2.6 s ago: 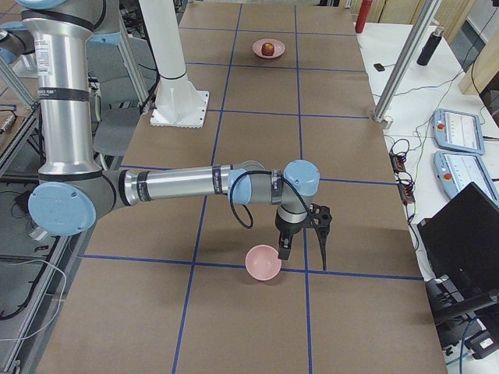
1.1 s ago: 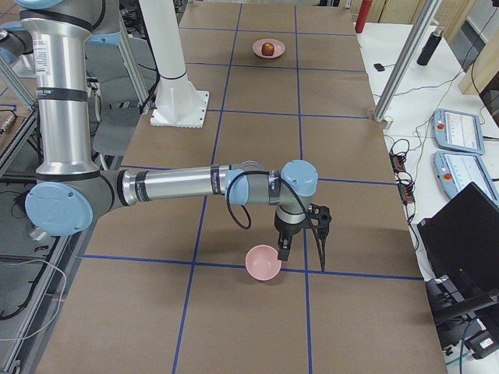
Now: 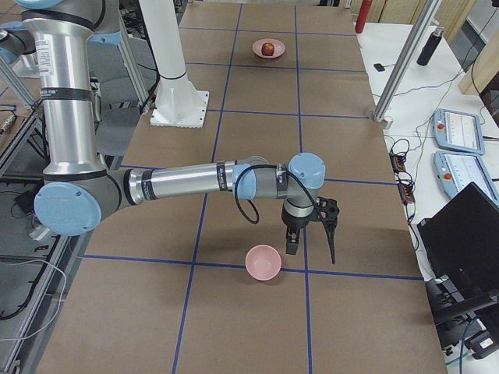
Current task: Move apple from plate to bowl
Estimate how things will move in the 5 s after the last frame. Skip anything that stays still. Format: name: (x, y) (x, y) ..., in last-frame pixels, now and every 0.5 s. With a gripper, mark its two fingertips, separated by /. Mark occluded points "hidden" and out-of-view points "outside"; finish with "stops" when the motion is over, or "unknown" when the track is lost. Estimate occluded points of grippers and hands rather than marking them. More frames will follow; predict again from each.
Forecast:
pink bowl: (264, 263) (264, 263) (264, 263) (264, 263) (264, 263) (264, 263) hidden hidden hidden (305, 161) (304, 142)
robot's left gripper: outside outside outside outside outside outside outside outside (292, 8)/(290, 15) (276, 28)/(277, 35) (268, 39)/(268, 46)
robot's right gripper: (291, 225)/(290, 251) (287, 242)/(286, 269) (280, 249)/(279, 276) (271, 254)/(272, 280) (266, 260)/(267, 286) (263, 274)/(263, 285) (271, 269)/(271, 270) (299, 233)/(299, 234) (310, 197)/(310, 198) (310, 171)/(310, 172) (306, 148)/(306, 149)

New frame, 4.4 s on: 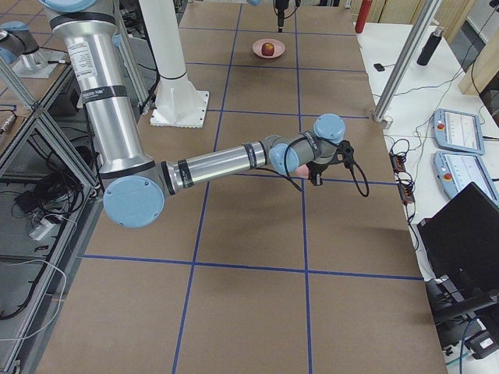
pink bowl: (306, 166) (305, 144) (302, 134) (300, 125) (295, 118) (289, 112) (282, 107) (284, 106) (285, 105) stops
red-yellow apple: (267, 49) (267, 49) (267, 49) (267, 49) (268, 49) (268, 49) (269, 48) (271, 44) (272, 41) stops
robot's left gripper: (280, 25)/(280, 31) (268, 38)/(269, 44) (267, 41)/(268, 48) (267, 42)/(268, 49) (267, 45)/(268, 53) (267, 47)/(267, 53) (268, 44)/(268, 49) (270, 36)/(271, 42) stops
robot's right gripper: (311, 178)/(311, 179) (306, 152)/(307, 153) (301, 139)/(302, 140) (297, 133)/(297, 134) (293, 129)/(293, 130) (286, 122)/(286, 122) (278, 115)/(278, 116) (273, 112)/(273, 113) (283, 111)/(283, 111) (287, 113)/(287, 113) (293, 107)/(292, 114)

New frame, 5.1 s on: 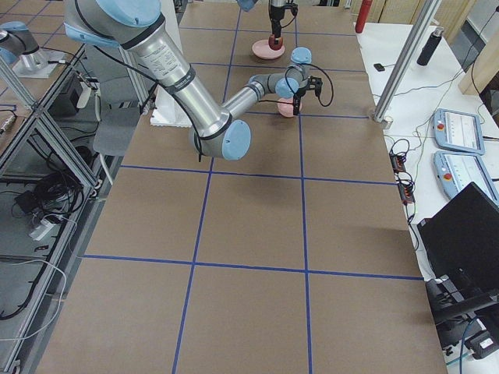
red-yellow apple: (275, 42) (282, 62) (287, 78) (291, 90) (291, 96) (291, 101) (290, 105) stops
robot's left gripper: (274, 39)/(275, 45) (278, 60)/(282, 65) (287, 78)/(292, 84) (289, 89)/(294, 96) (285, 95)/(289, 102) (284, 98)/(288, 105) (286, 97)/(291, 106) (295, 81)/(299, 91) (301, 38)/(301, 47) (301, 2)/(300, 11) outside
robot's right gripper: (295, 104)/(295, 114) (311, 106)/(310, 121) (317, 127)/(318, 143) (319, 140)/(321, 157) (320, 151)/(323, 169) (320, 156)/(324, 175) (318, 162)/(322, 181) (310, 181)/(315, 202) (310, 196)/(314, 219) (305, 215)/(307, 239) (291, 231)/(290, 257)

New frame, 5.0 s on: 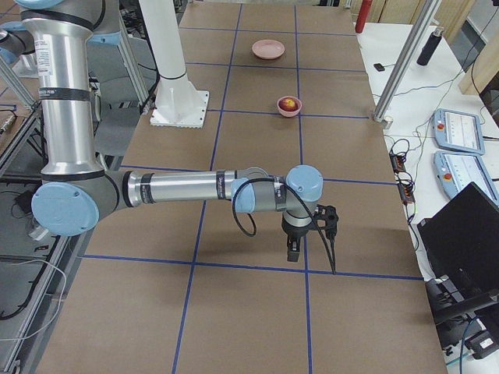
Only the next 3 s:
robot's right gripper: (292, 230)/(291, 257) (282, 225)/(279, 252) (279, 225)/(275, 251) (276, 234)/(273, 261) stops

